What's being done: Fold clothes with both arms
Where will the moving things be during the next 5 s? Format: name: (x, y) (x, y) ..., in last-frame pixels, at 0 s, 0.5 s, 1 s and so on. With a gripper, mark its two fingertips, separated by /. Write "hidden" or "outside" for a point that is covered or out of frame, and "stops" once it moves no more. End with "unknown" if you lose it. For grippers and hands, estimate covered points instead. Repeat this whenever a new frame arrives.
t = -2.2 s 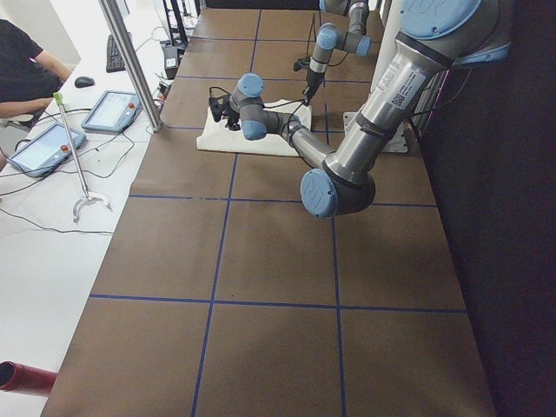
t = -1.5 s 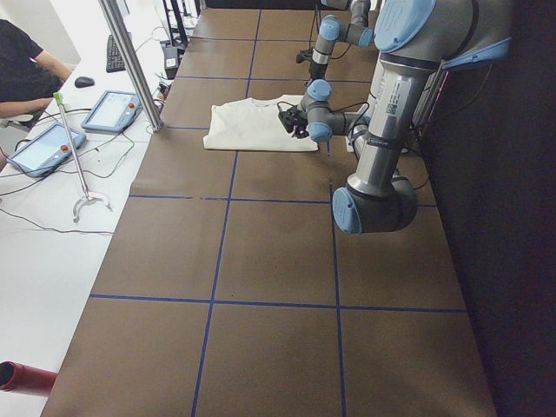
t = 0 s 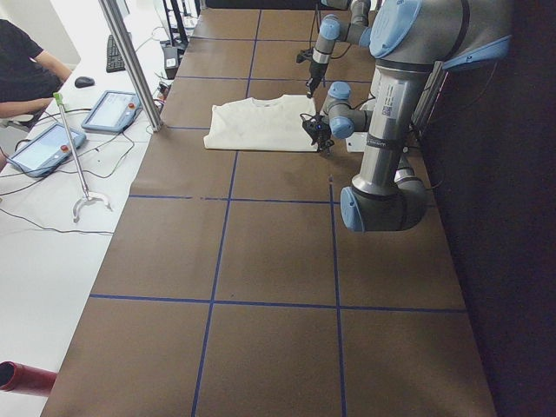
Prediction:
cream shirt: (261, 125) (261, 125) (264, 125) (271, 124) (278, 123) (272, 125) (264, 127) (259, 128) stops
robot's left gripper: (318, 151)/(313, 145) (319, 152)/(314, 146) (317, 149)/(317, 149) (320, 137)/(320, 137) (334, 121)/(333, 121) (309, 112)/(309, 112) (269, 121)/(269, 121) (250, 131)/(249, 131) (237, 136)/(237, 136) (239, 133)/(238, 132) (246, 144)/(246, 144)
robot's right gripper: (309, 98)/(309, 98) (309, 99)/(309, 98) (309, 99)/(309, 98) (310, 97)/(310, 97) (319, 87)/(319, 86) (302, 78)/(302, 78) (269, 84)/(269, 84) (253, 96)/(254, 96) (249, 104)/(249, 104) stops

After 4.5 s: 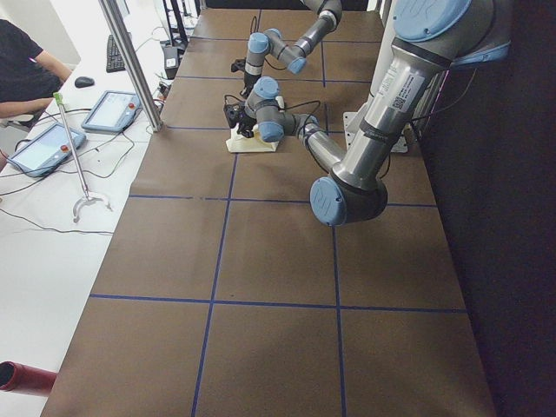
robot's left gripper: (239, 133)/(239, 133) (247, 144)/(247, 144) (258, 145)/(258, 145) (269, 138)/(269, 138) (294, 142)/(294, 142) (300, 132)/(300, 132) (277, 126)/(277, 126) (264, 135)/(264, 135) (249, 149)/(249, 149) (231, 153)/(231, 153) (202, 171)/(202, 171)
robot's right gripper: (248, 106)/(248, 105) (248, 105)/(248, 105) (248, 105)/(248, 105) (248, 105)/(248, 105) (248, 105)/(248, 105) (246, 104)/(247, 104) (238, 87)/(246, 83) (243, 74)/(253, 69) (248, 73)/(258, 68) (244, 64)/(253, 59) (235, 31)/(240, 24)

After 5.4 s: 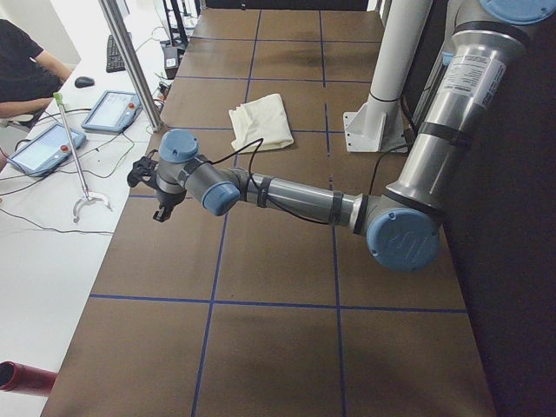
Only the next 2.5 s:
robot's left gripper: (168, 215)/(169, 215) (180, 257)/(184, 248) (240, 282)/(247, 253) (247, 285)/(253, 253) (240, 298)/(247, 265) (237, 296)/(246, 263)
robot's right gripper: (243, 12)/(245, 3) (262, 5)/outside (268, 8)/(269, 0) stops

